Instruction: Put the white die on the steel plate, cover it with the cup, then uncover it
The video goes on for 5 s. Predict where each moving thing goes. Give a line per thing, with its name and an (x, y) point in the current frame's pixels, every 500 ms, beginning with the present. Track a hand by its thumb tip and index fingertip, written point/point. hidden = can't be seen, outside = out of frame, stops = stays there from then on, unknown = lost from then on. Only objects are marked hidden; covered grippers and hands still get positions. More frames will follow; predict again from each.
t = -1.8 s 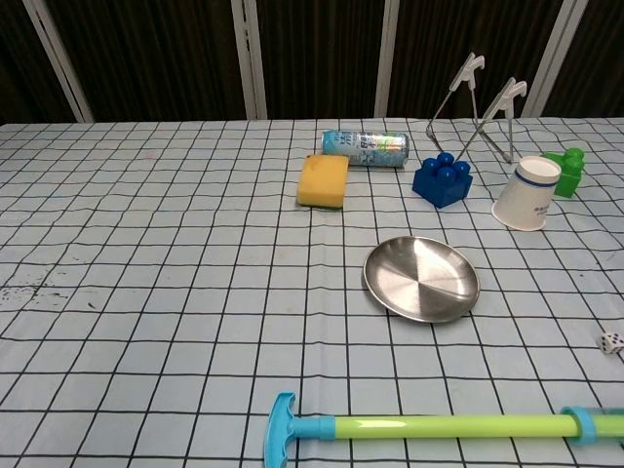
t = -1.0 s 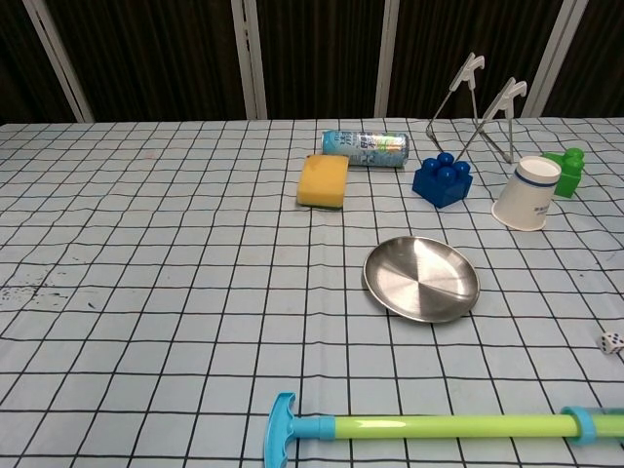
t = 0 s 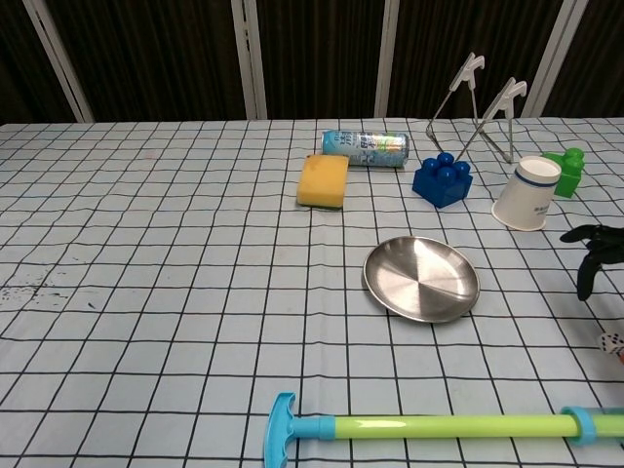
white die: (611, 342) (611, 342) (611, 342) (611, 342) (611, 342) (611, 341) (610, 332) (515, 299) (429, 278) (408, 281) (417, 276)
robot hand with orange thumb tip: (619, 355)/(583, 298) (618, 353)/(591, 308) (616, 351)/(596, 316) (615, 350)/(598, 320) (613, 354)/(599, 328) (611, 349)/(603, 330) (609, 339)/(603, 321) (514, 307)/(506, 289) (426, 285)/(419, 269) (404, 286)/(399, 272) (414, 281)/(409, 268)

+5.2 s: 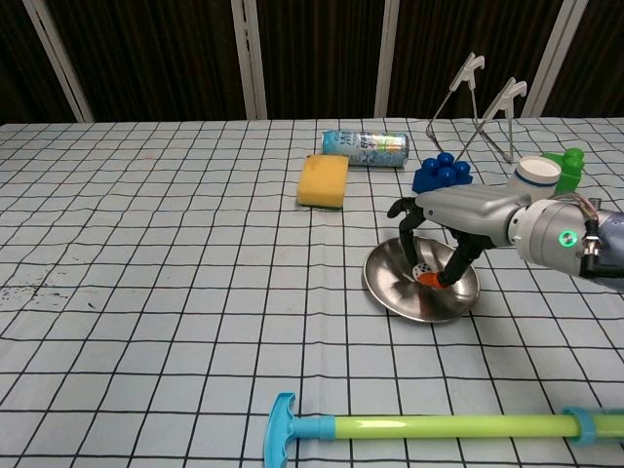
white paper cup: (527, 194) (527, 194) (527, 194) (527, 194) (527, 194) (537, 196) (538, 193) (508, 194) (450, 208) (435, 213) (434, 232)
robot hand with orange thumb tip: (419, 278)/(414, 265) (429, 298)/(388, 243) (456, 243)/(409, 160) (522, 219)/(482, 149) (540, 206)/(523, 159) (546, 191)/(542, 156) (547, 189)/(543, 154) (518, 190)/(510, 155) (461, 205)/(443, 168) (446, 214)/(427, 175) (446, 234)/(426, 194)

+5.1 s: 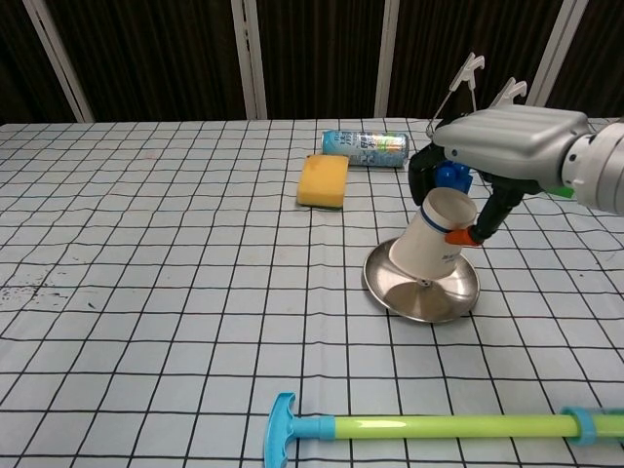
white paper cup: (434, 236) (440, 254) (430, 256) (426, 245) (447, 250) (447, 261) (431, 264) (423, 254) (439, 253) (454, 264) (446, 277)
round steel plate: (421, 279) (421, 279) (421, 279) (420, 278) (432, 273) (438, 276) (436, 277) (432, 279) (439, 280) (448, 287) (446, 297)
robot hand with orange thumb tip: (446, 238)/(426, 198) (451, 256)/(434, 216) (434, 261)/(415, 222) (424, 253)/(409, 214) (447, 258)/(428, 222) (447, 270)/(426, 233) (429, 274)/(409, 239) (418, 264)/(401, 233) (435, 262)/(418, 232) (449, 275)/(430, 244) (435, 291)/(416, 260)

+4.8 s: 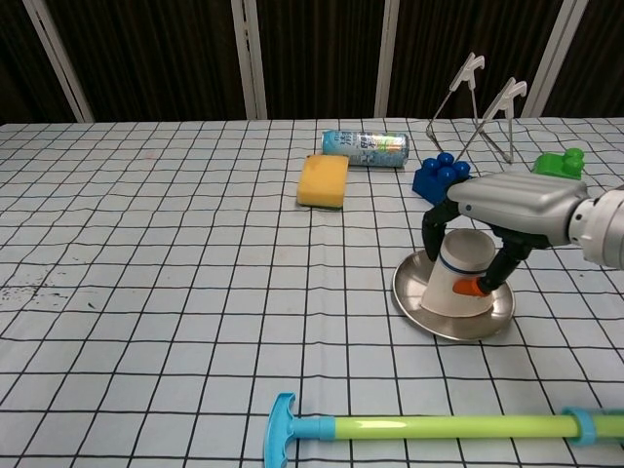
white paper cup: (460, 274) (424, 281) (434, 269) (456, 269) (461, 270) (461, 270) (461, 270) (467, 264) (458, 223) (515, 192) (533, 198)
round steel plate: (453, 293) (435, 302) (425, 299) (439, 290) (443, 288) stops
robot hand with orange thumb tip: (453, 287)/(434, 254) (409, 296)/(389, 267) (411, 280)/(407, 261) (429, 275)/(430, 262) (426, 270)/(422, 257) (453, 284)/(431, 246) (469, 284)/(444, 241) (473, 278)/(451, 237) (464, 238)/(447, 197) (517, 202)/(504, 165) (537, 209)/(524, 169)

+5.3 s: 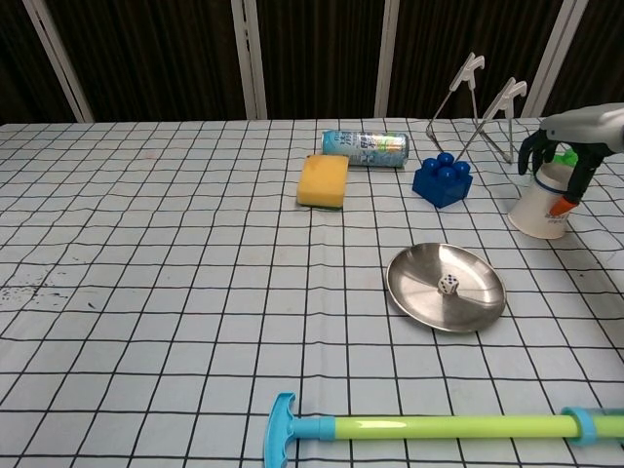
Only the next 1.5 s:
robot hand with orange thumb tip: (550, 213)/(536, 172) (568, 213)/(519, 127) (597, 227)/(539, 124) outside

